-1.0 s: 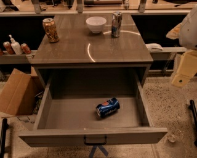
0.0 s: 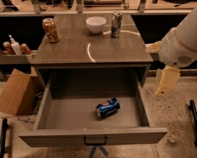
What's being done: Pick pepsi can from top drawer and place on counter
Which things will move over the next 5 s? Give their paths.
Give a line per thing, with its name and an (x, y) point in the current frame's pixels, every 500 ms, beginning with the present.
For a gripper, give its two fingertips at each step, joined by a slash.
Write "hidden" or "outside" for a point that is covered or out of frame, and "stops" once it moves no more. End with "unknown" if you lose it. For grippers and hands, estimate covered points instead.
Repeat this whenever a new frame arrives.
blue pepsi can: (108, 108) (108, 108) (108, 108) (108, 108) (108, 108) (108, 108) (108, 108) (108, 108) (108, 108) (108, 108) (113, 103)
robot gripper with yellow fingers: (147, 50)/(156, 98) (134, 62)/(144, 106) (133, 64)/(143, 108) (127, 74)/(139, 115) (123, 80)/(136, 117) (119, 83)/(132, 117) (114, 84)/(127, 117) (109, 88)/(122, 117) (105, 93)/(118, 117) (105, 100)/(111, 114) (111, 96)/(117, 109)

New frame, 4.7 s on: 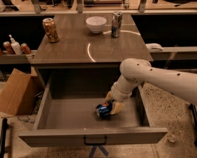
blue pepsi can: (108, 108) (115, 101) (123, 92) (123, 90) (123, 78) (123, 62) (122, 51) (120, 45) (116, 43) (113, 43) (107, 45)
robot gripper with yellow fingers: (105, 100)/(111, 114) (113, 94)/(119, 107) (122, 84)/(128, 99) (122, 82)/(128, 97) (122, 69)/(127, 85) (123, 52)/(127, 68) (122, 42)/(125, 58) (119, 36)/(122, 51) (117, 34)/(118, 49) (114, 34)/(115, 47) (116, 27)/(118, 50)

